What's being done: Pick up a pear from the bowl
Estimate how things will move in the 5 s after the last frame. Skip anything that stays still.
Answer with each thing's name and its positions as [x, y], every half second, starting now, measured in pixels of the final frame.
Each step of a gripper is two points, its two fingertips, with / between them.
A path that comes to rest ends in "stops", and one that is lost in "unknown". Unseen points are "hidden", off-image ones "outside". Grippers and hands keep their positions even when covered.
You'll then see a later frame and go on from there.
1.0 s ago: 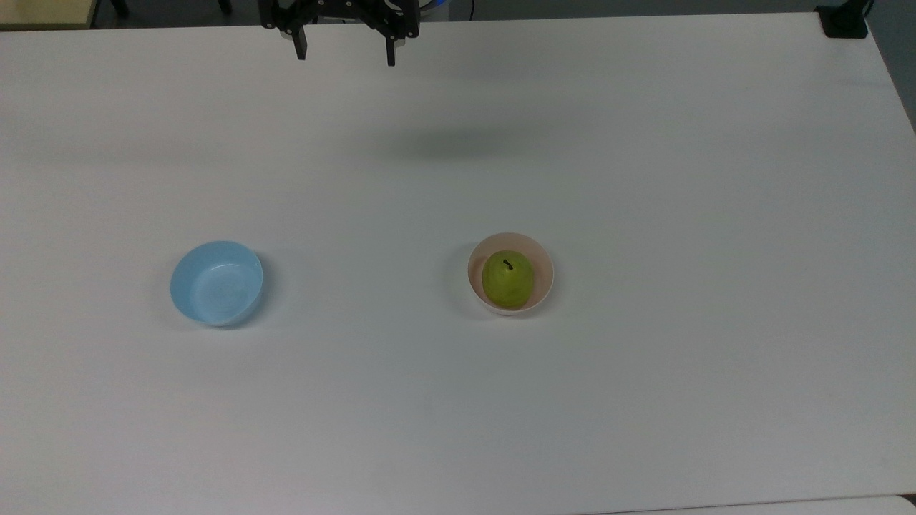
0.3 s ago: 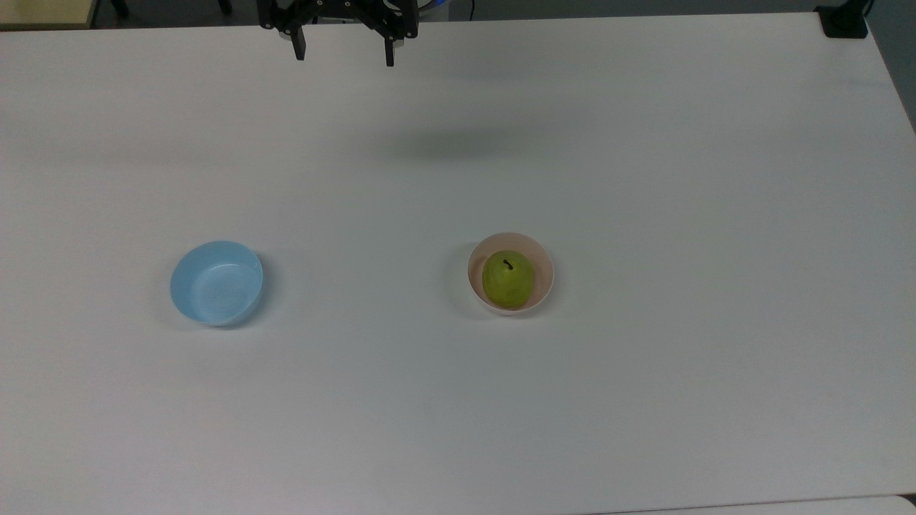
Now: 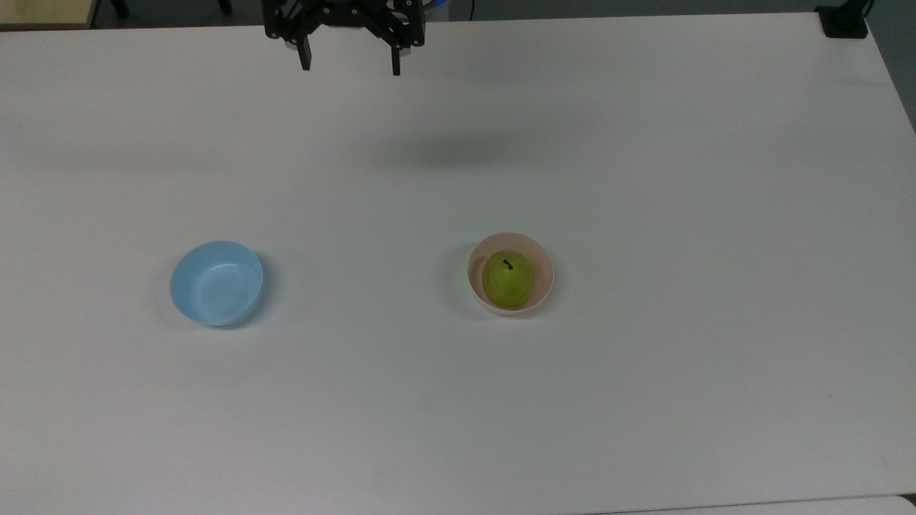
green pear: [508, 279] [508, 279] [508, 279] [508, 279] [508, 279] [508, 279] [508, 279] [508, 279] [508, 273] [499, 243] [430, 242]
gripper: [311, 65]/[392, 69] [382, 111]/[460, 108] [453, 156]/[526, 149] [471, 216]/[538, 209] [473, 249]/[537, 242] [476, 266]/[538, 259] [480, 279]/[537, 271] [485, 284]/[531, 277] [486, 280]/[532, 274] [477, 240]/[528, 234] [409, 242]/[462, 241]

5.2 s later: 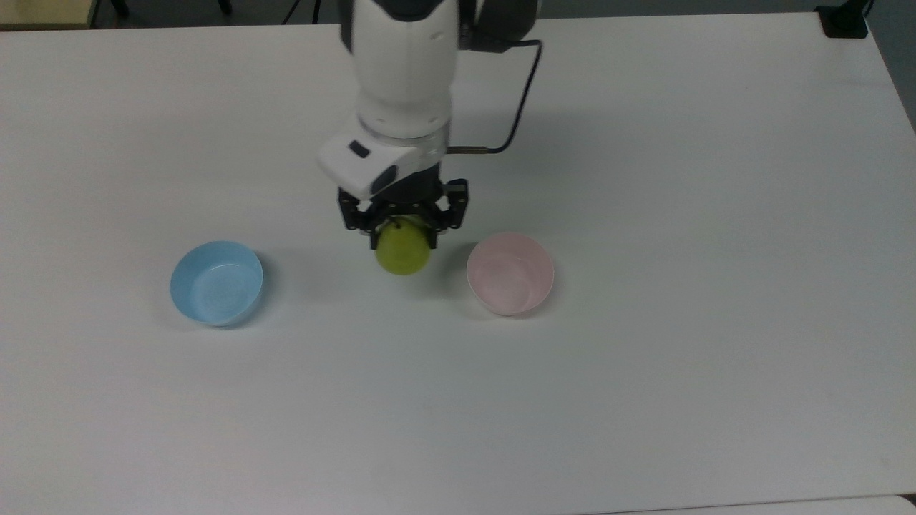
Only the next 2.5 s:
green pear: [402, 245] [362, 259] [362, 282] stops
gripper: [378, 244]/[431, 243] [336, 255]/[387, 256] [338, 285]/[387, 285] [337, 290]/[388, 290] [324, 273]/[391, 274] [318, 173]/[394, 175]

